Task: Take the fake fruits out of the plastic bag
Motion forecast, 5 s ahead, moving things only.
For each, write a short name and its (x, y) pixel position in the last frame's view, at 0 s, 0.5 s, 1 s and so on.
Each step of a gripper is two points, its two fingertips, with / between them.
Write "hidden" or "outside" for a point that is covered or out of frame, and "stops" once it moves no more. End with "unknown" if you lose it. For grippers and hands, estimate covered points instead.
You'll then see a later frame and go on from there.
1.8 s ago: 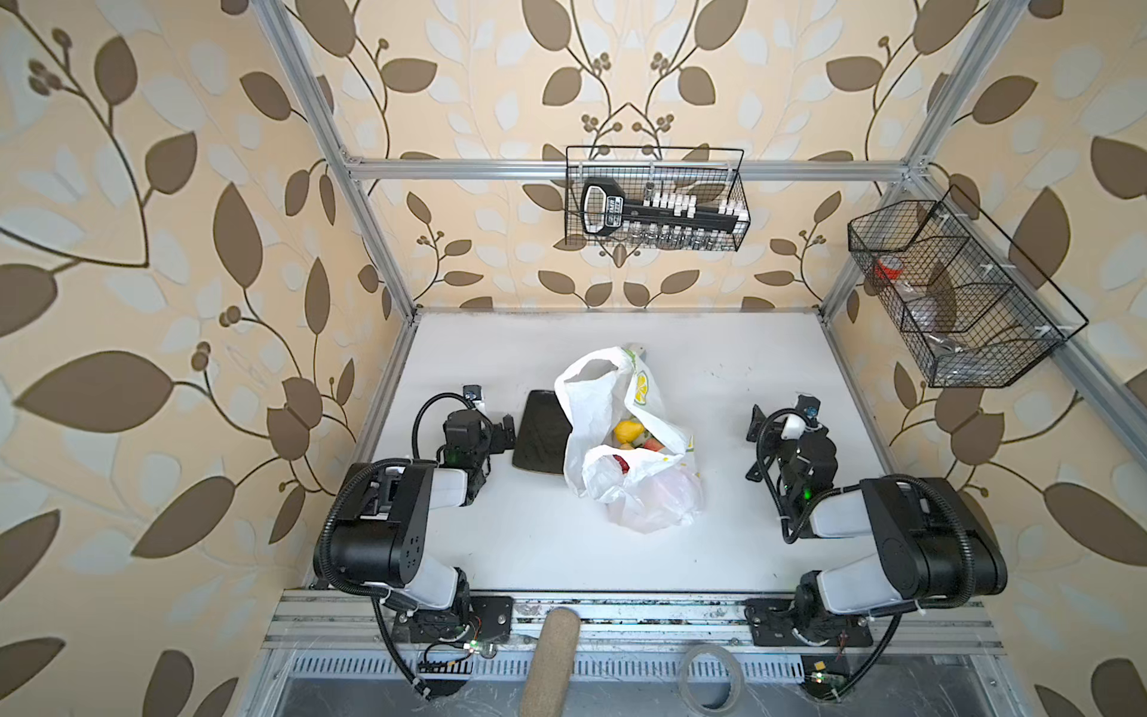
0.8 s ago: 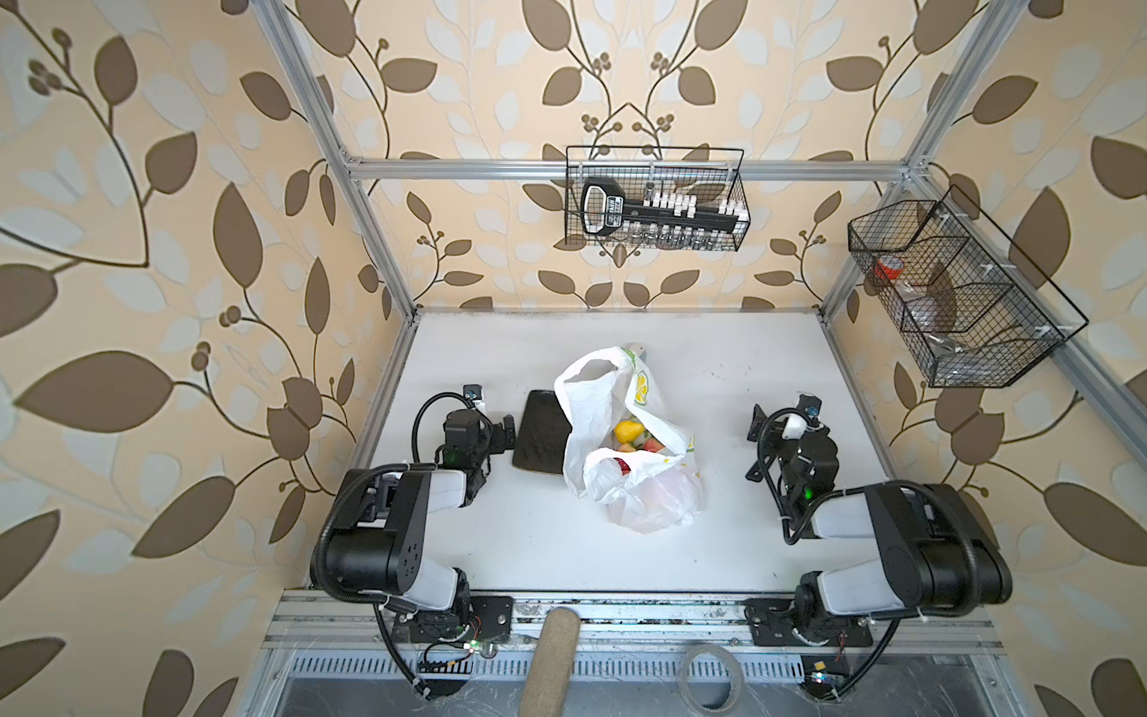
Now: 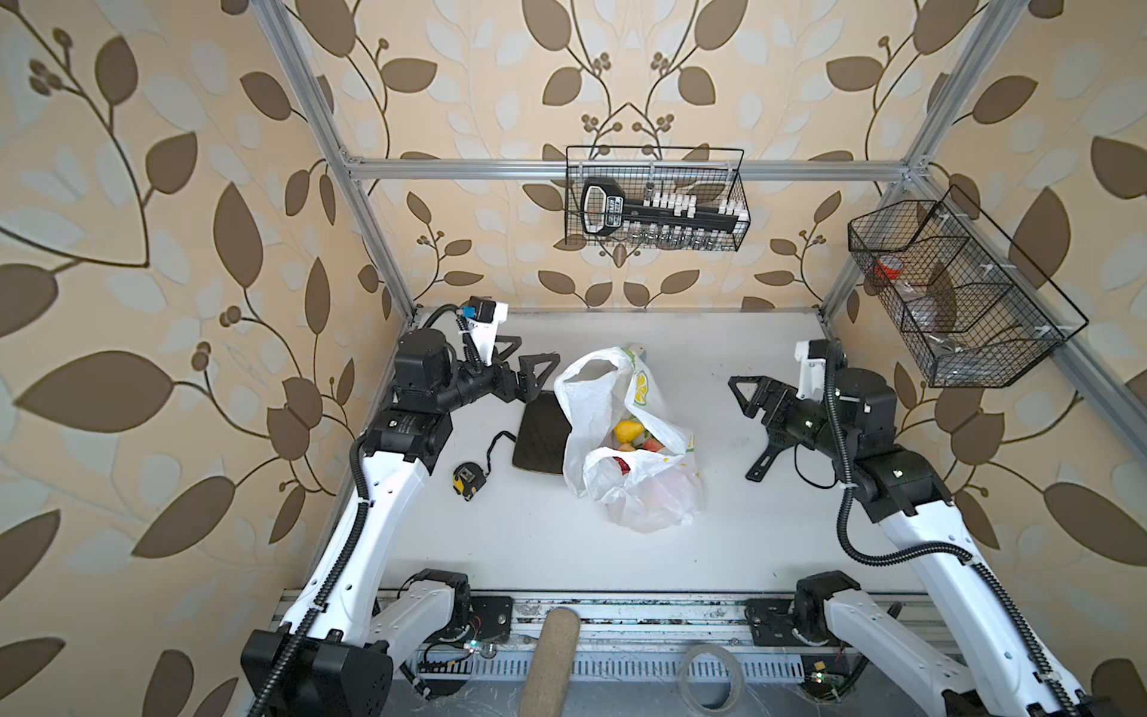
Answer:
white plastic bag: (629, 443) (627, 441) (625, 438) (636, 422) (656, 407) (668, 406) (668, 414) (668, 414) (668, 415) (671, 397) (682, 363)
red and yellow fake fruit: (651, 446) (651, 446) (651, 446) hidden hidden hidden (661, 428) (661, 426) (661, 425) hidden hidden
yellow fake lemon with leaves: (629, 434) (629, 434) (629, 432) (628, 425) (640, 417) (659, 415) (658, 418) (659, 415) (660, 414) hidden hidden
left gripper: (520, 339)/(559, 357) (553, 348)/(578, 361) (580, 350)/(590, 357) (589, 314)/(592, 319) (601, 286)/(605, 293) (610, 299)/(613, 306) (602, 330)/(604, 335) (604, 331)/(606, 336) (607, 332)/(608, 338) (613, 315)/(615, 321) (627, 294)/(628, 301)
right gripper: (729, 382)/(733, 378) (662, 430)/(670, 425) (618, 459)/(627, 452) (656, 397)/(660, 391) (694, 344)/(697, 338) (705, 346)/(716, 339) (708, 360)/(737, 350) (669, 359)/(691, 351) (649, 356)/(661, 350) (673, 321)/(678, 316) (711, 296)/(715, 290)

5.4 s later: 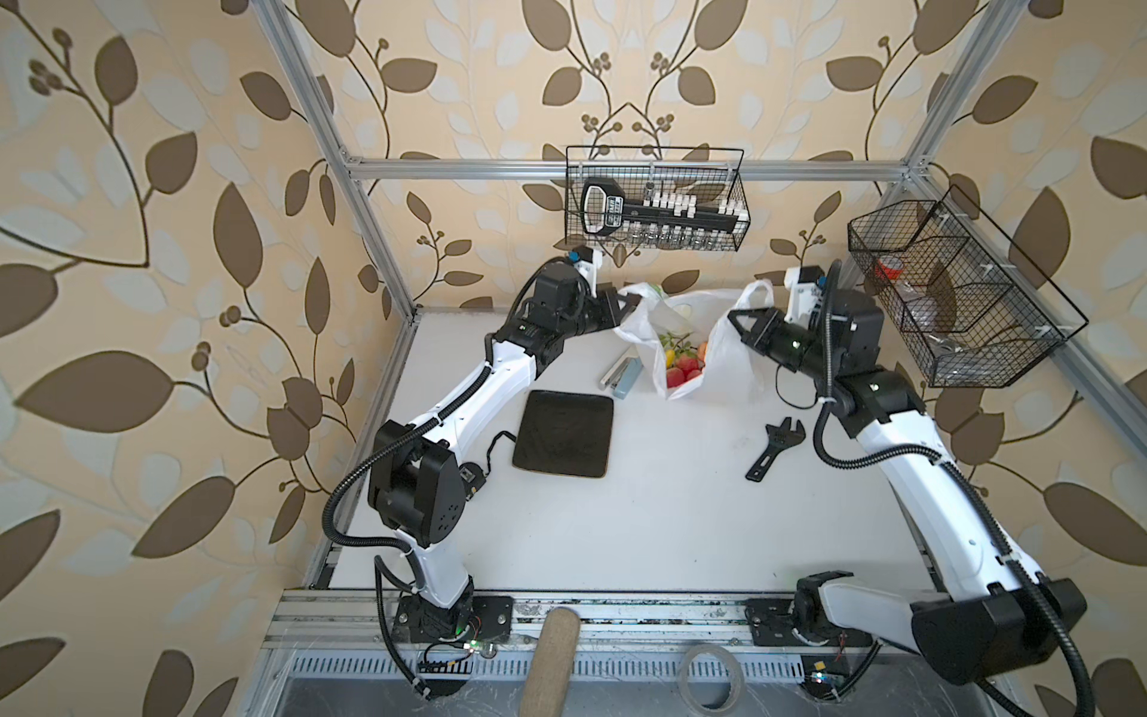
white plastic bag: (692, 339) (687, 381) (689, 398) (689, 398) (690, 397) (694, 394) (692, 394) (688, 393) stops
red fake strawberry: (676, 376) (682, 393) (683, 400) hidden hidden (683, 407) (681, 409) (683, 410) (681, 412) (684, 412) (672, 418)
red and yellow fake fruit: (688, 366) (675, 384) (670, 389) hidden hidden (670, 398) (667, 400) stops
yellow fake lemon with leaves: (672, 351) (668, 365) (668, 373) (667, 372) (666, 371) (665, 371) (661, 376) stops
left gripper: (638, 294)/(640, 301) (635, 339)/(637, 345) (636, 360)/(638, 365) (635, 359)/(637, 364) (631, 357)/(633, 363) (625, 355)/(627, 360) (625, 360)/(627, 366) (624, 384)/(624, 389) (624, 384)/(624, 389) (619, 381)/(621, 386) (614, 369)/(615, 374)
right gripper: (728, 317)/(731, 312) (739, 389)/(744, 384) (769, 384)/(797, 380) (685, 383)/(714, 377) (655, 395)/(681, 383) (676, 410)/(699, 391) (676, 405)/(699, 393) (676, 402)/(697, 394) (673, 406)/(694, 400) (676, 410)/(695, 403) (659, 415)/(683, 407)

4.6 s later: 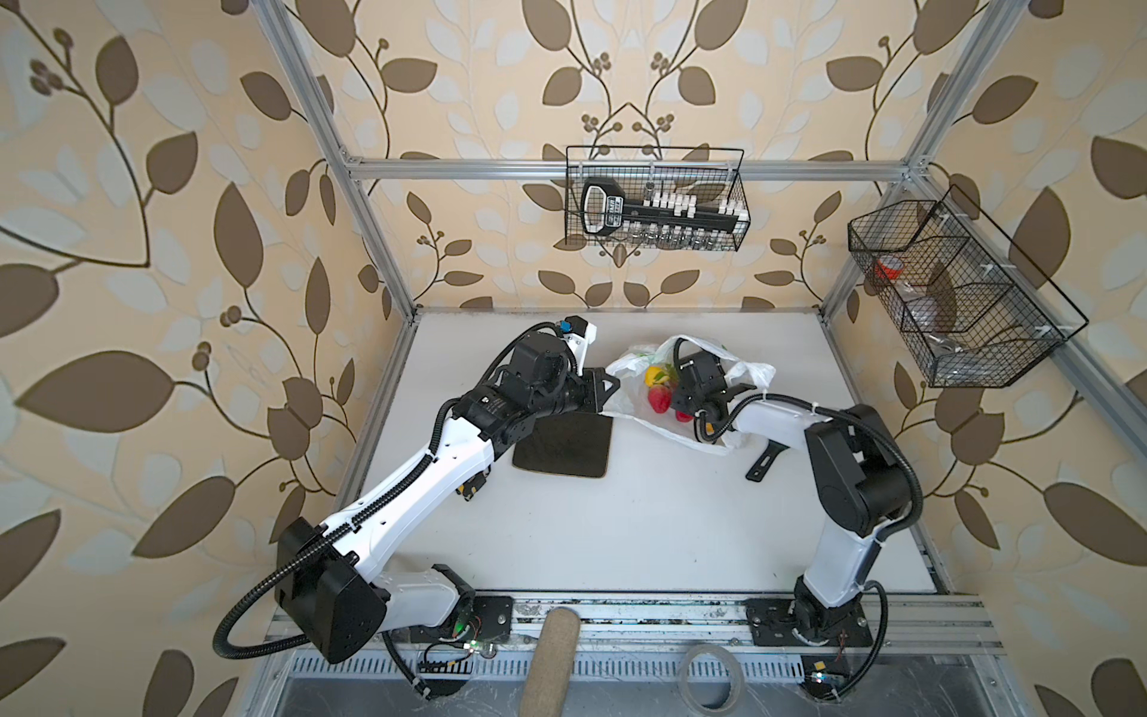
red fake strawberry: (685, 412) (669, 420) (654, 427) hidden hidden hidden (586, 452) stops
left gripper: (618, 380)/(620, 385) (613, 366)/(614, 372) (607, 352)/(607, 358) (604, 350)/(604, 355) (601, 350)/(601, 355) (600, 350)/(600, 355) (600, 350)/(600, 355) (600, 350)/(600, 355) (598, 352)/(599, 357) (602, 368)/(603, 374) (606, 381)/(606, 387)
right gripper: (677, 410)/(695, 403) (655, 416)/(680, 408) (632, 422)/(664, 413) (606, 435)/(636, 426) (579, 449)/(603, 440) (573, 453)/(597, 443) (572, 454)/(600, 443) (589, 462)/(617, 446) (624, 425)/(651, 412) (654, 403)/(677, 390) (657, 402)/(679, 388)

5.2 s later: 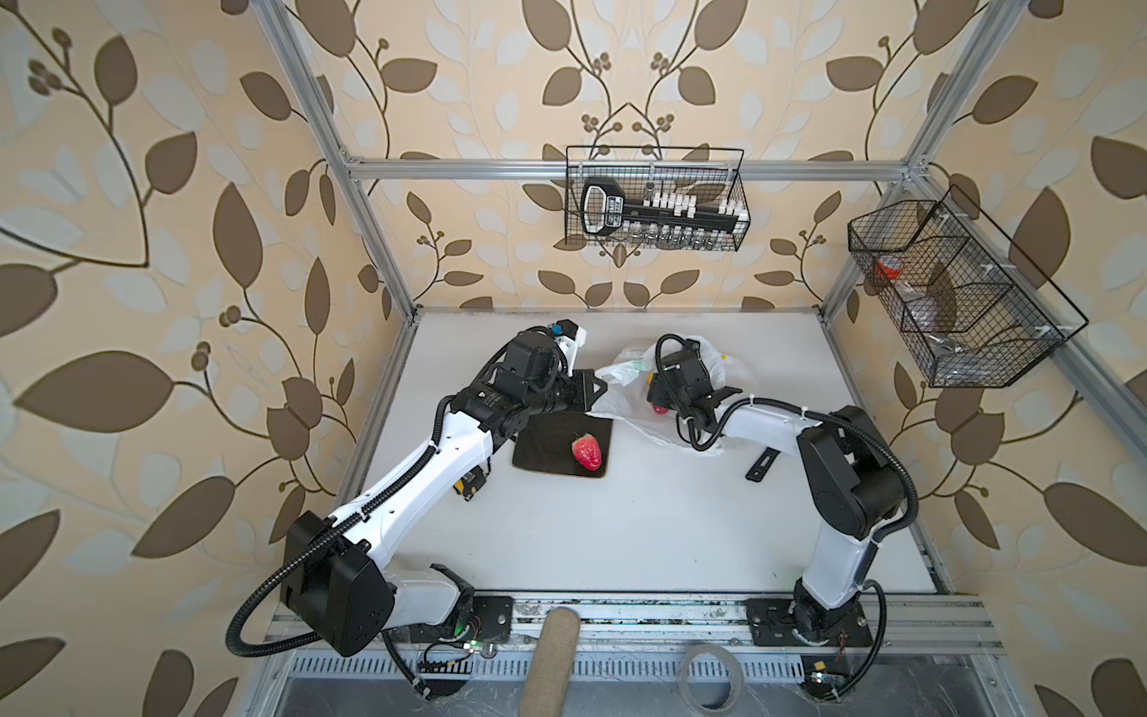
red and yellow fake fruit: (660, 402) hidden hidden hidden (674, 405) hidden hidden hidden (679, 417) (663, 420) (617, 458)
yellow fake lemon with leaves: (658, 382) (658, 382) (658, 382) (660, 379) (661, 386) (658, 412) (661, 410) (663, 407) (662, 399) (665, 395) (668, 390)
left gripper: (606, 384)/(606, 389) (605, 384)/(605, 390) (604, 385)/(604, 391) (603, 378)/(603, 384) (604, 369)/(604, 374) (602, 392)/(602, 397) (600, 400)/(600, 405) (600, 400)/(600, 405) (601, 399)/(601, 404) (602, 390)/(602, 395) (601, 359)/(601, 365)
right gripper: (652, 398)/(676, 385) (653, 399)/(676, 386) (654, 400)/(676, 387) (659, 398)/(683, 390) (662, 409)/(687, 399) (659, 433)/(683, 419) (660, 437)/(685, 422) (667, 437)/(690, 422) (672, 427)/(694, 412) (655, 438)/(679, 417) (614, 476)/(633, 450)

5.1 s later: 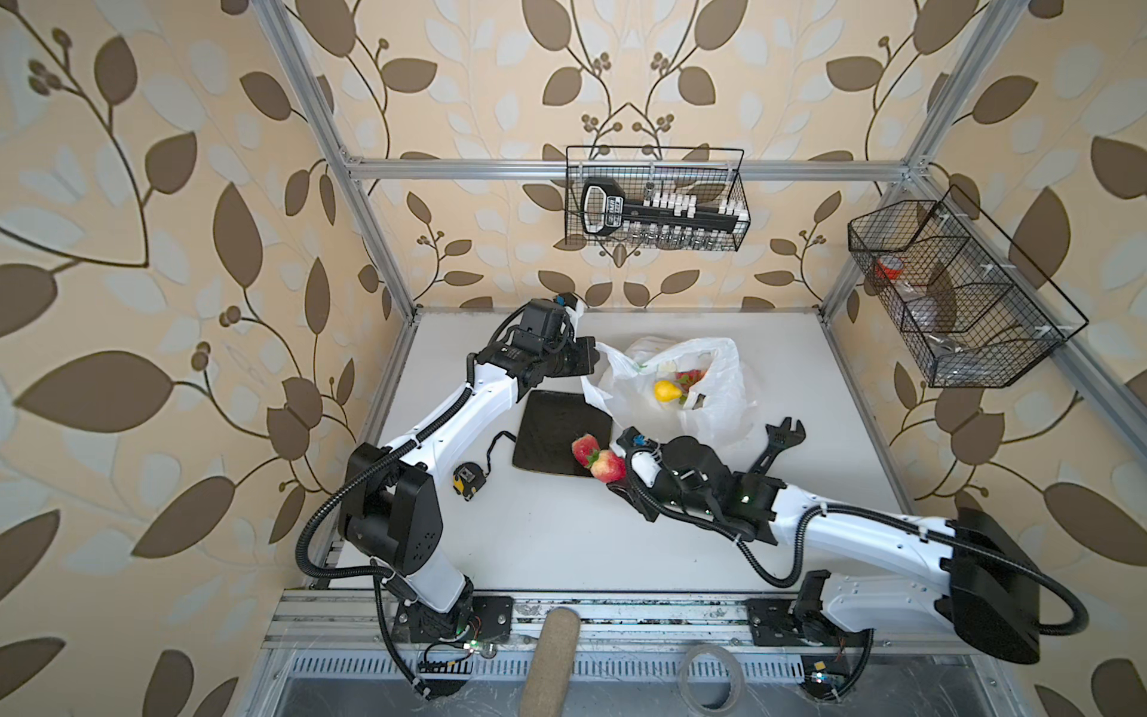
red and yellow fake fruit: (608, 466) (560, 458) (539, 452) stops
left gripper: (600, 353)/(600, 358) (602, 351)/(602, 356) (599, 350)/(599, 355) (596, 350)/(596, 355) (594, 350)/(594, 355) (597, 364)/(597, 369) (604, 377)/(604, 383) (606, 386)/(606, 392) stops
right gripper: (606, 484)/(624, 457) (558, 474)/(574, 445) (532, 466)/(548, 437) (564, 469)/(583, 443) (596, 473)/(617, 449) (626, 435)/(648, 417) (645, 405)/(669, 391) (645, 397)/(668, 384) (641, 388)/(662, 375) (641, 385)/(658, 372) (644, 397)/(662, 384)

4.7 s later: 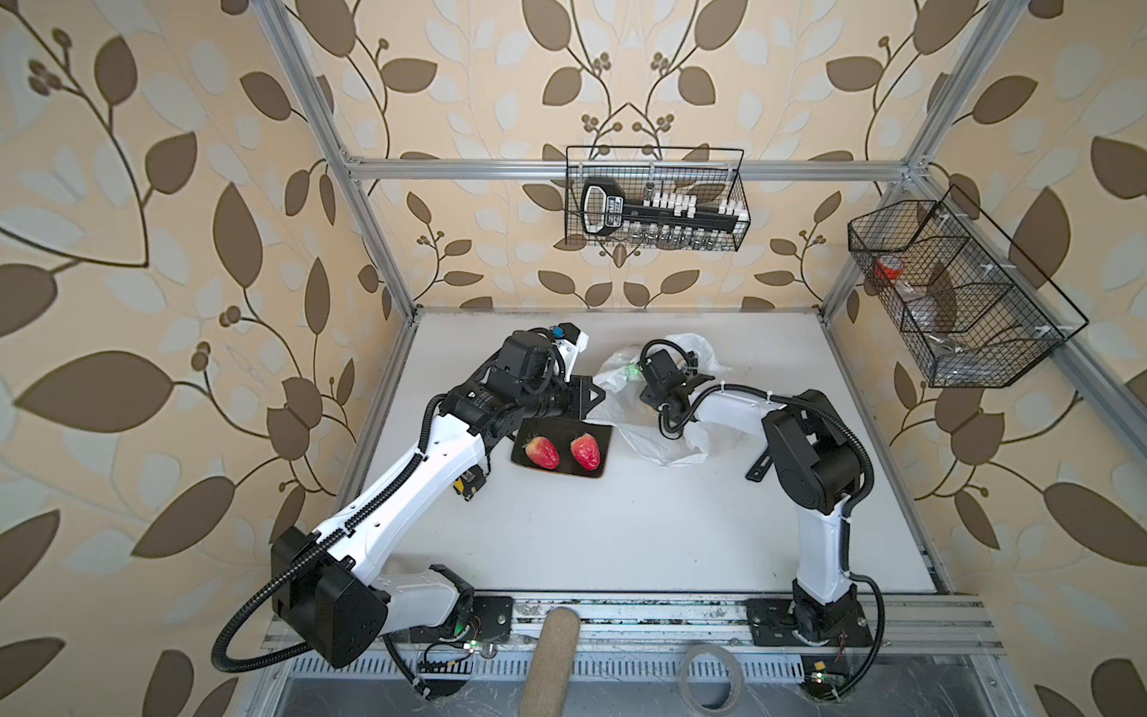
white plastic bag: (663, 398) (670, 398) (684, 394) (691, 390) stops
yellow fake lemon with leaves: hidden hidden (668, 410) (643, 423) (606, 443) hidden hidden hidden hidden (573, 425) (573, 425)
left gripper: (606, 393)/(606, 398) (600, 384)/(600, 389) (611, 370)/(611, 376) (616, 360)/(616, 365) stops
right gripper: (642, 385)/(658, 373) (645, 405)/(665, 391) (654, 409)/(672, 397) (631, 427)/(652, 411) (587, 450)/(613, 427) (574, 441)/(598, 421) (561, 432)/(582, 415) (573, 425)/(594, 410) (602, 419)/(626, 407) (632, 413)/(658, 403) (646, 401)/(670, 389)

